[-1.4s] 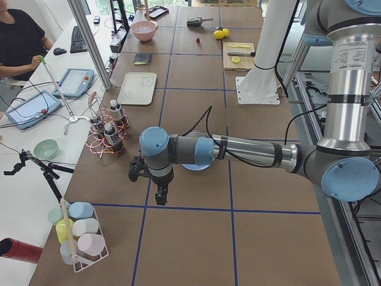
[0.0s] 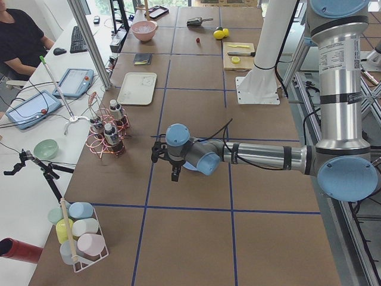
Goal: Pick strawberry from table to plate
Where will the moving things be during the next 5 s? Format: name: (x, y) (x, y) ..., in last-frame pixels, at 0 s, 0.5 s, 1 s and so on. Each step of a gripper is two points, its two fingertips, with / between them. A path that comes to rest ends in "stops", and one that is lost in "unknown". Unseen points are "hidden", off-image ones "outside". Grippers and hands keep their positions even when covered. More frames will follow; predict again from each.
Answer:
blue plate: (196, 158) (196, 158) (196, 158) (196, 158) (196, 158) (192, 134) (188, 108) (184, 84) (196, 86) stops
robot's left gripper: (174, 178)/(178, 161) (192, 175)/(194, 158) (195, 177)/(196, 163) (197, 176)/(198, 165) (197, 171)/(197, 170) (195, 157)/(195, 156) (176, 118)/(176, 117) (190, 95)/(190, 94) (201, 95)/(201, 94) (204, 96)/(202, 93) (195, 95)/(191, 83)
robot's right gripper: (185, 1)/outside (184, 0)/outside (184, 0)/outside outside outside outside outside (181, 0)/outside (181, 0)/outside (181, 1)/outside (181, 7)/(181, 4)

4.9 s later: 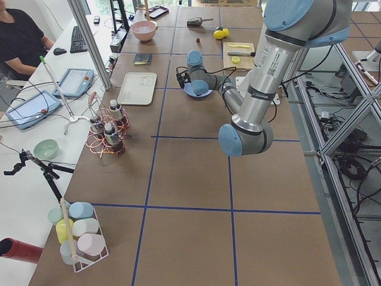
robot's left gripper: (197, 95)/(193, 84) (180, 98)/(177, 86) (164, 107)/(164, 94) (159, 116)/(161, 103) stops
robot's right gripper: (181, 6)/(181, 2) (184, 21)/(185, 16) (192, 34)/(192, 29) (197, 41)/(197, 35) (197, 42)/(197, 36) (198, 43)/(198, 39) (198, 43)/(198, 40) (198, 43)/(198, 40) (198, 43)/(198, 40) (198, 43)/(198, 40) (196, 40)/(196, 39)

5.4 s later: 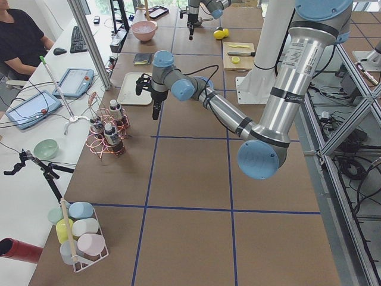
robot's left gripper: (155, 120)/(158, 107) (150, 133)/(155, 120) (147, 143)/(153, 129) (146, 144)/(152, 130) (146, 146)/(152, 133) (146, 147)/(152, 133) (146, 147)/(152, 133) (145, 148)/(151, 134) (149, 153)/(155, 138) (152, 167)/(159, 151) (153, 189)/(161, 171)
robot's right gripper: (190, 40)/(190, 39) (186, 52)/(186, 50) (195, 72)/(195, 69) (196, 84)/(196, 82) (197, 87)/(197, 84) (198, 88)/(198, 85) (197, 88)/(197, 80) (188, 65)/(189, 57) (180, 34)/(179, 27) (185, 13)/(183, 7) (190, 7)/(188, 3)

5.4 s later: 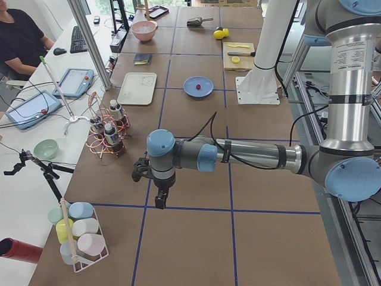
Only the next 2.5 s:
robot's left gripper: (162, 204)/(169, 185) (167, 210)/(172, 189) stops

